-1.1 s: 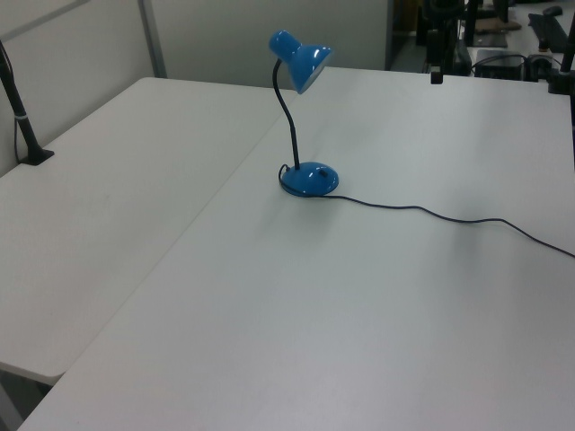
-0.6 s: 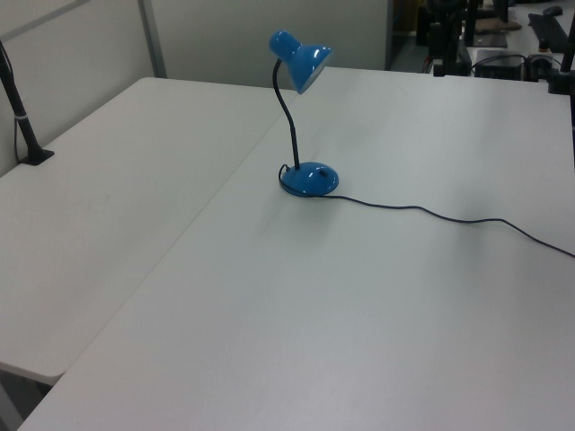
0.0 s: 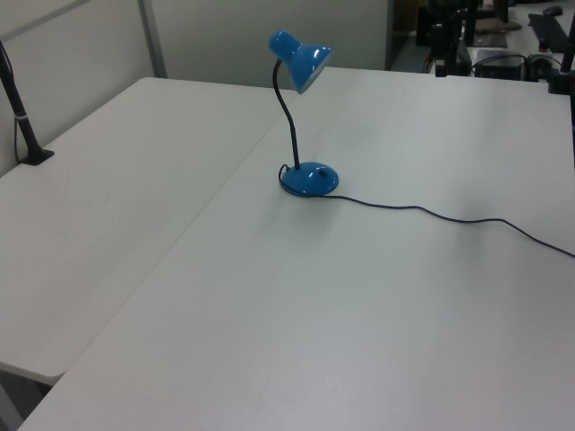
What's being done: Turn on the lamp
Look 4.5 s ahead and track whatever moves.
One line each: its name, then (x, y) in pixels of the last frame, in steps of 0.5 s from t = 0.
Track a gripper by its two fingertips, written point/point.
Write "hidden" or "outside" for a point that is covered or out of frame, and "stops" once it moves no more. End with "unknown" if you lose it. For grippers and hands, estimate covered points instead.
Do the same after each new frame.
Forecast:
gripper: (451, 63)/(442, 76) (427, 79)/(427, 80) (374, 114)/(374, 115) (344, 141)/(344, 141) (326, 158)/(326, 159) (324, 163)/(324, 163) (321, 169)/(321, 169) (317, 173)/(317, 173) (313, 174)/(313, 174) (344, 168)/(344, 169)

